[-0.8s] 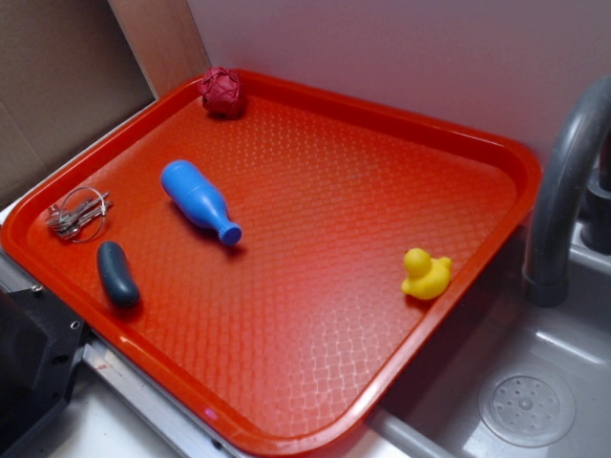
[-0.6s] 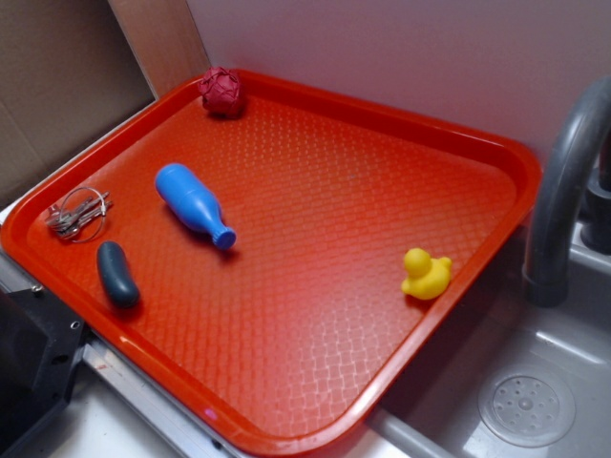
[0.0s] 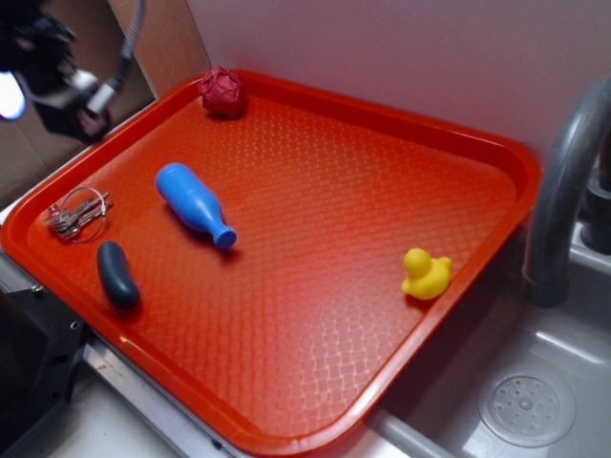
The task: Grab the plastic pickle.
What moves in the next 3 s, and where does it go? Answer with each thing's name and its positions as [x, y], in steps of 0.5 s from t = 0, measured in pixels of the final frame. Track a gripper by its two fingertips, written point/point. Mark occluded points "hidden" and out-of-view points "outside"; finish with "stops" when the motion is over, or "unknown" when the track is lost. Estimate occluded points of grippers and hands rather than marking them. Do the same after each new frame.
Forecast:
dark green plastic pickle: [116, 275] [116, 275] [119, 278] [112, 263] [110, 179] [127, 42] [129, 30]
robot's right gripper: outside/[64, 92] [59, 206]/[133, 196] [90, 259]/[155, 250] [118, 272]/[162, 269] [111, 197]/[145, 203] [143, 26]/[173, 41] [156, 16]/[183, 27]

